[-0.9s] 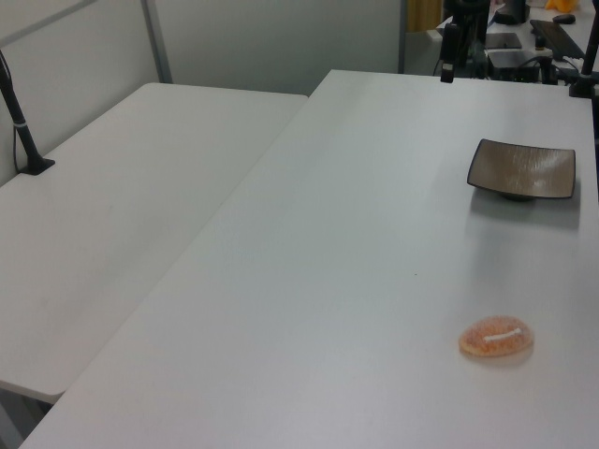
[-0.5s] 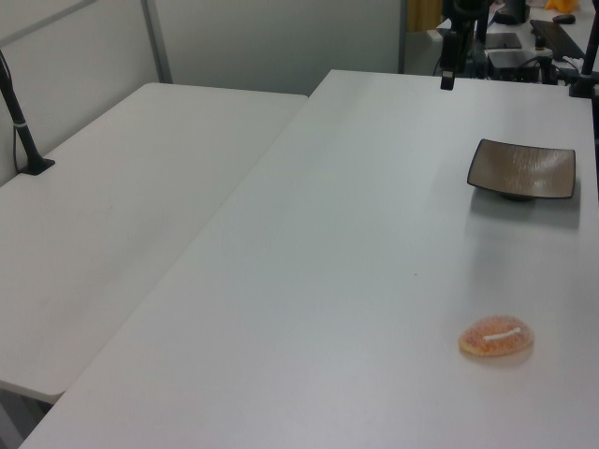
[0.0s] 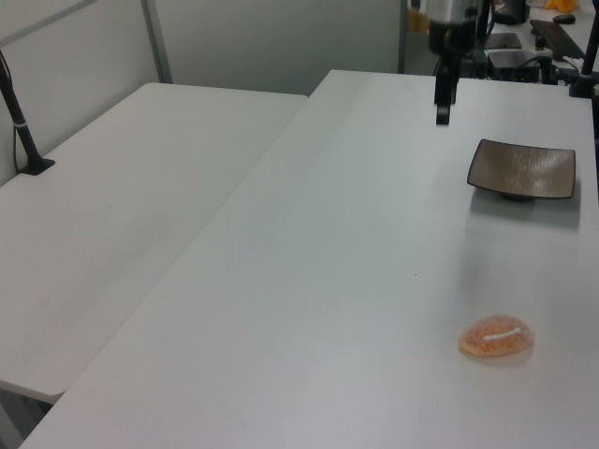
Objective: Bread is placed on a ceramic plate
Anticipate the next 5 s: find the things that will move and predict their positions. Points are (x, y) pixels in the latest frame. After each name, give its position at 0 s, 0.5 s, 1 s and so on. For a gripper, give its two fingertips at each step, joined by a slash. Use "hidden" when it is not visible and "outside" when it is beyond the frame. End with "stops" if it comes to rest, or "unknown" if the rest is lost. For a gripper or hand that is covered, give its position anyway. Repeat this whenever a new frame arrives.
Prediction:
oval bread roll: (496, 337) (496, 337) (496, 337) (496, 337) (496, 337) (490, 325) (470, 275) (455, 207) (470, 166) (489, 141) (504, 144)
gripper: (449, 105)/(443, 124) (461, 177)/(468, 203) (496, 235)/(519, 268) (499, 277)/(527, 313) (492, 320)/(519, 357) (494, 333)/(505, 350) (471, 279)/(480, 297) (457, 206)/(458, 221) (473, 166)/(471, 179) (489, 145)/(487, 156) (509, 144)/(509, 155)

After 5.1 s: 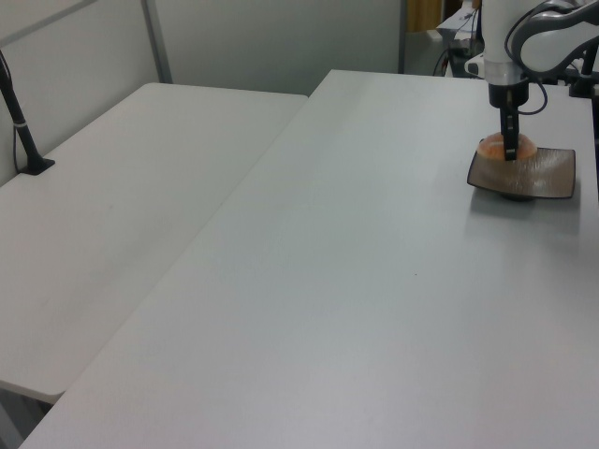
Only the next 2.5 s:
oval bread roll: (507, 147) (509, 170) (513, 173) stops
gripper: (510, 147)/(511, 159) (513, 155)/(514, 171) (508, 143)/(510, 165) (477, 89)/(469, 105) (467, 60)/(456, 76) (459, 86)/(447, 104)

